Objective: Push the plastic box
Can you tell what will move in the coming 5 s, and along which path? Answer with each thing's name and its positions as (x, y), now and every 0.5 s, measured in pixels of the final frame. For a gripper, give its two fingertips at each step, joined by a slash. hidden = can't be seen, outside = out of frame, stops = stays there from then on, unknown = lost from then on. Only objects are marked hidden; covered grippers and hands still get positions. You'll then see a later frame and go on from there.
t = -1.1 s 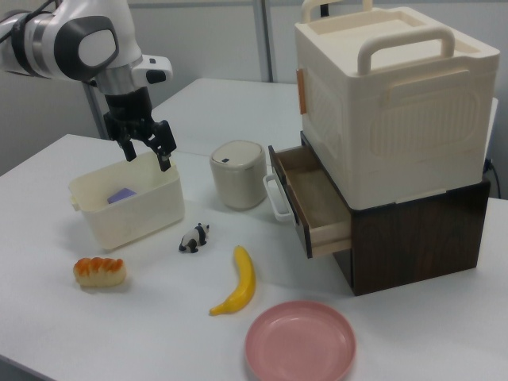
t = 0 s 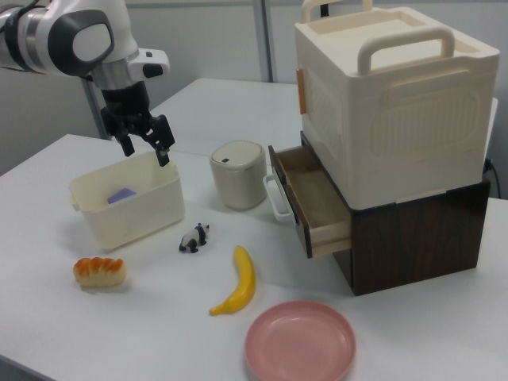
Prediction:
gripper: (164, 164)/(133, 155) (164, 163)/(133, 154) (164, 161)/(131, 153) (165, 161)/(131, 154) (166, 161)/(129, 157) (168, 176)/(124, 181) (166, 196)/(123, 205) (172, 199)/(133, 211) (177, 198)/(139, 211) (168, 207)/(131, 221) (168, 204)/(133, 218)

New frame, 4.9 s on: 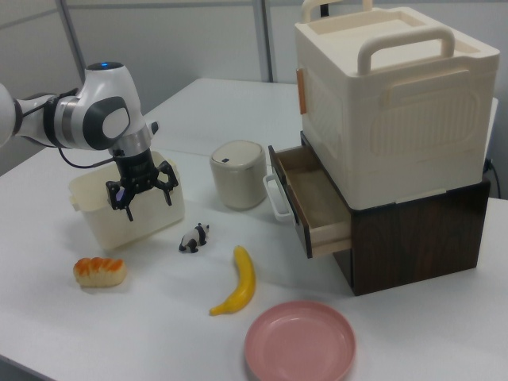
cream plastic box: (129, 200) (127, 199) (124, 195) (120, 190) (116, 186) stops
gripper: (168, 205)/(133, 219) (167, 202)/(134, 217) (157, 189)/(125, 204) (149, 180)/(117, 196) (144, 176)/(114, 192) (141, 177)/(110, 194) (138, 185)/(101, 197) (159, 191)/(117, 199) (164, 179)/(121, 181) (154, 169)/(118, 164) (152, 167)/(120, 158)

